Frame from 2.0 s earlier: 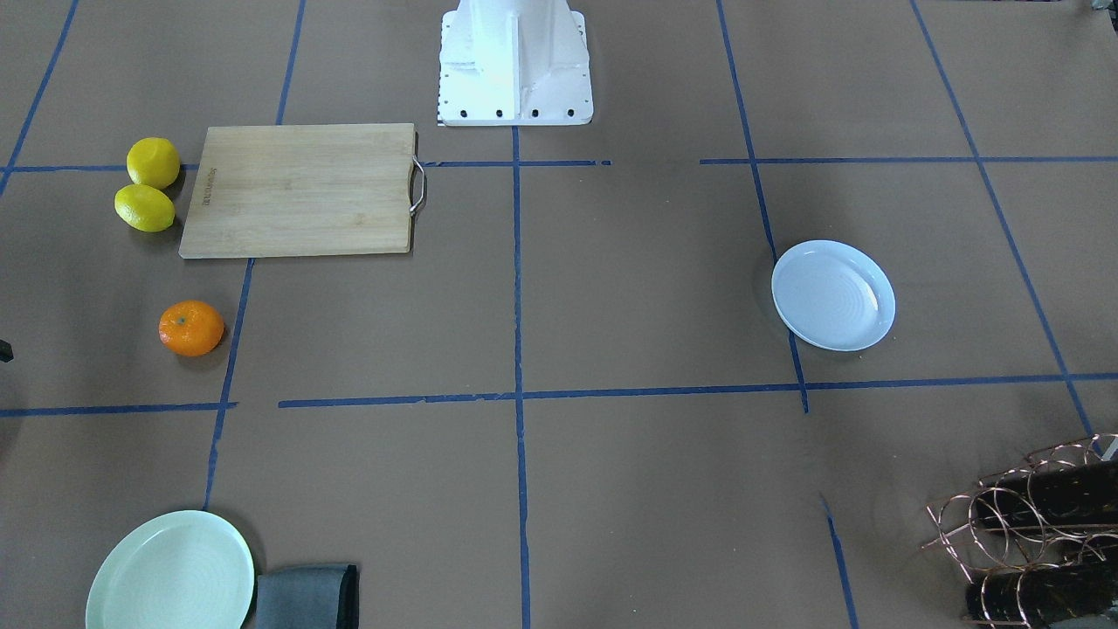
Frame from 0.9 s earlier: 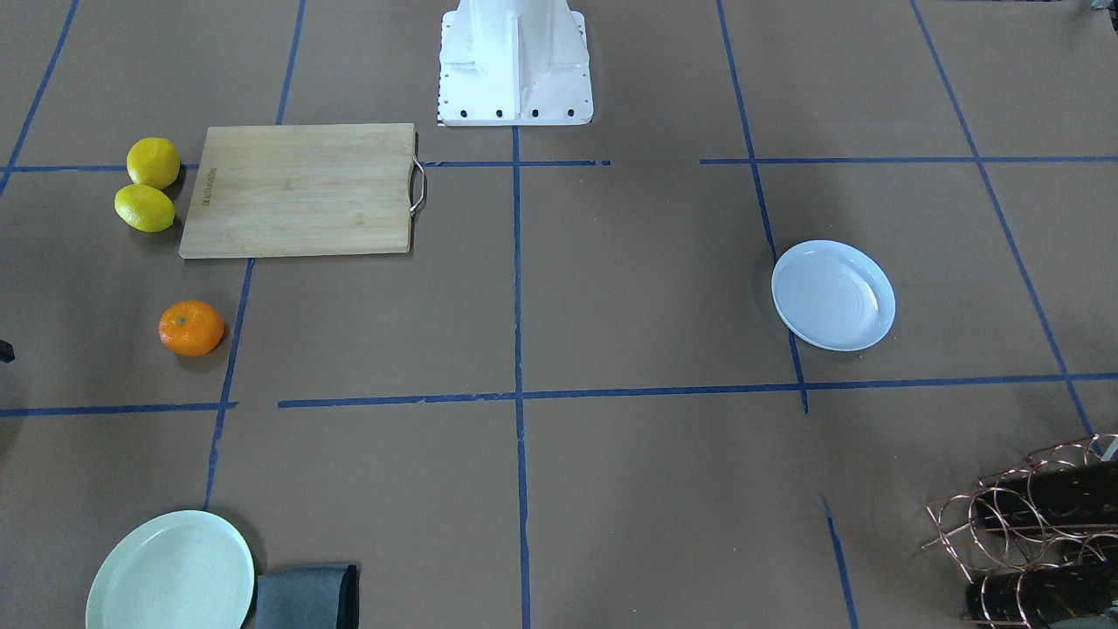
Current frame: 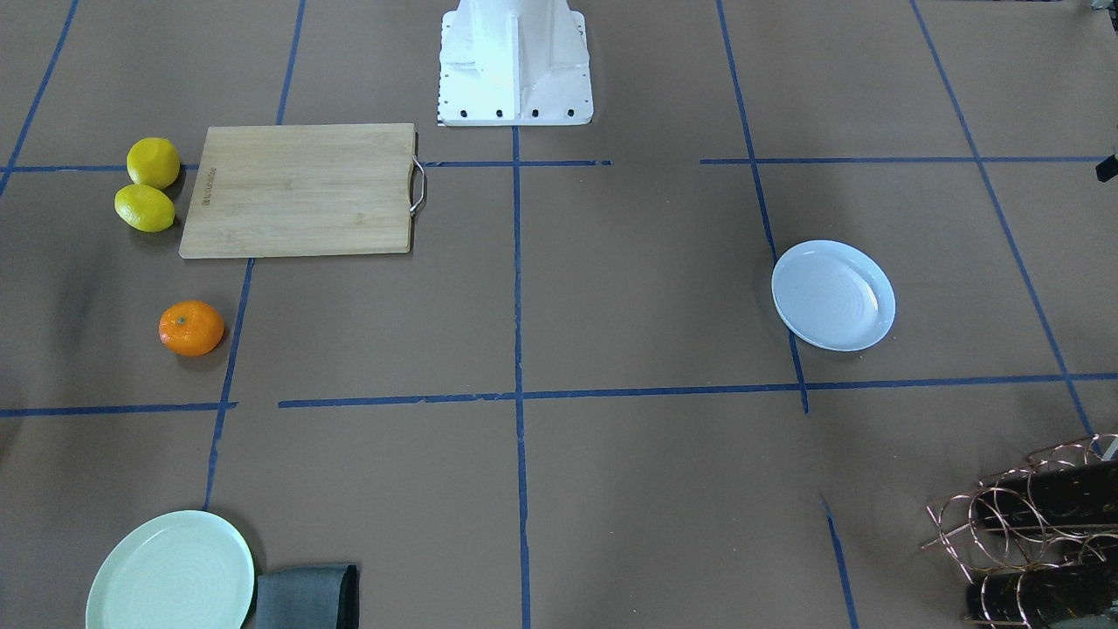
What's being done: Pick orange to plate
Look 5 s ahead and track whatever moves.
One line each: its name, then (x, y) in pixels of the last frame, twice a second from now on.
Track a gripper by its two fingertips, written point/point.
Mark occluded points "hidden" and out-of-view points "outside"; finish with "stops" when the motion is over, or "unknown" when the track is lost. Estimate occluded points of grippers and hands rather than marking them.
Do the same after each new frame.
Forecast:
pale blue plate: (833, 295) (833, 295) (833, 295) (833, 295) (833, 295) (832, 295) (830, 295) (745, 289) (618, 276) (531, 269) (522, 275)
robot's left gripper: outside/(1100, 179) outside/(1054, 196) (991, 268)/(933, 259) (943, 291)/(890, 287) (917, 299)/(871, 294) (894, 298)/(873, 295) (891, 298)/(873, 296) (833, 295)/(831, 295) (655, 268)/(654, 268) (585, 263)/(584, 263) (576, 270)/(563, 269)
robot's right gripper: outside outside outside outside outside outside outside outside outside outside (48, 329)/outside

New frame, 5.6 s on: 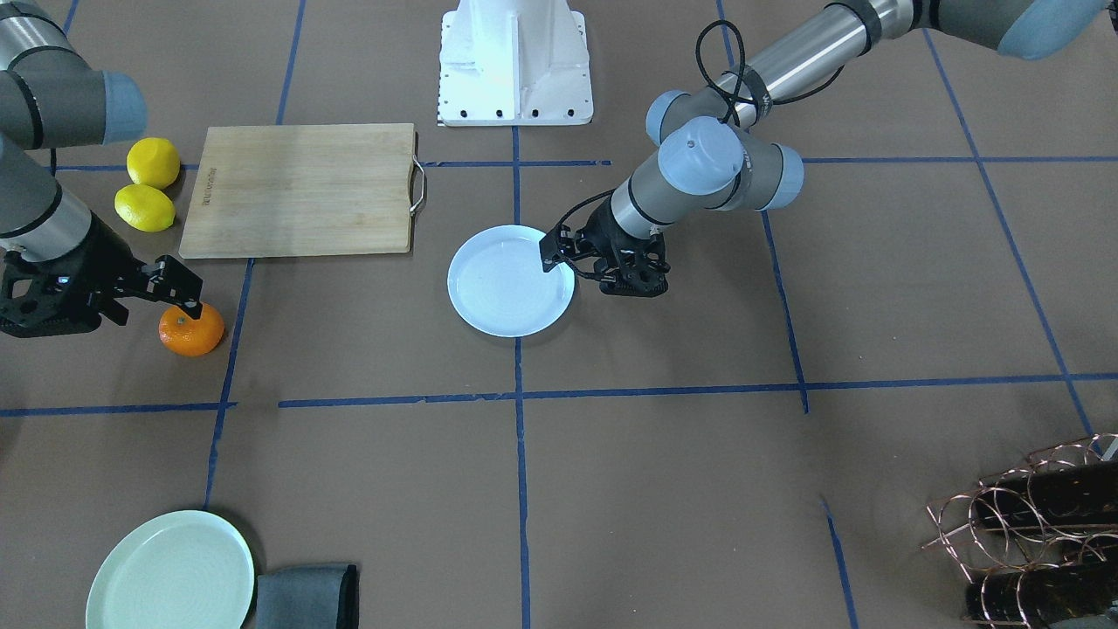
orange: (190, 328) (190, 328) (189, 328) (193, 325) (224, 316) (328, 295) (433, 274) (501, 265) (507, 277) stops
robot's left gripper: (593, 269)/(547, 265) (593, 269)/(546, 264) (594, 268)/(545, 263) (591, 264)/(542, 258) (588, 254)/(538, 246) (610, 218)/(560, 202) (630, 205)/(580, 187) stops
robot's right gripper: (198, 314)/(129, 320) (219, 317)/(153, 320) (223, 333)/(158, 336) (225, 339)/(164, 341) (246, 329)/(195, 331) (388, 314)/(338, 313) (512, 281)/(464, 280) (530, 275)/(483, 275) (539, 290)/(492, 289) (534, 296)/(487, 294) (512, 271)/(453, 272)

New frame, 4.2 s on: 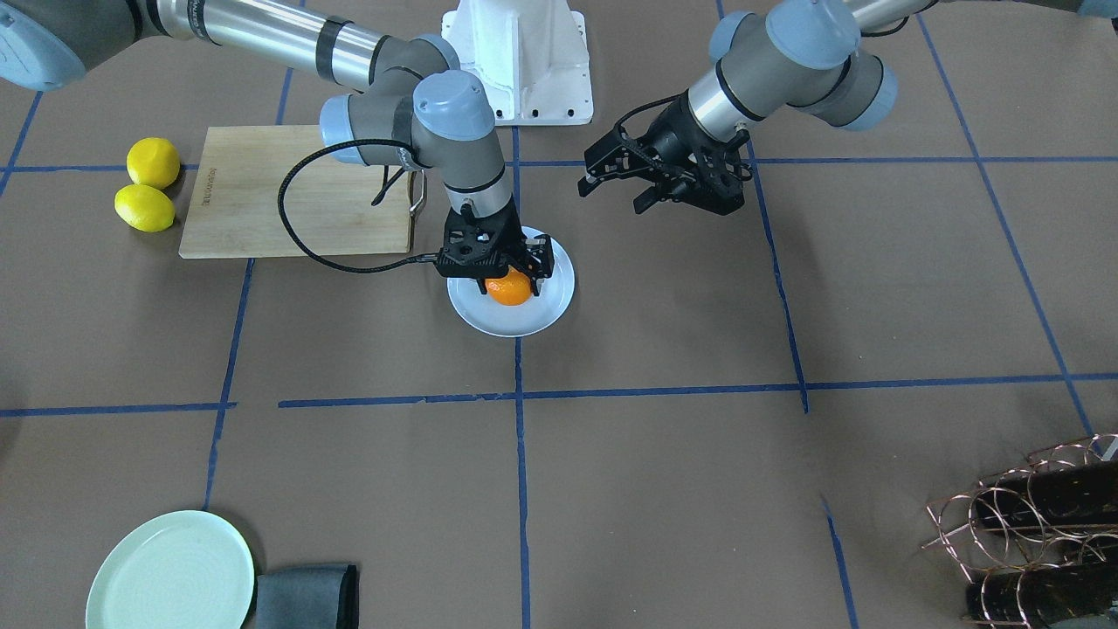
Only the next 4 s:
robot's left gripper: (633, 208)/(582, 191) (633, 207)/(582, 190) (647, 211)/(596, 194) (742, 255)/(689, 233) (955, 310)/(888, 283) outside/(1069, 231) outside/(1097, 216) outside outside
robot's right gripper: (537, 295)/(490, 293) (538, 291)/(483, 289) (469, 264)/(410, 265) (258, 302)/(193, 305) (25, 349)/outside outside outside outside outside

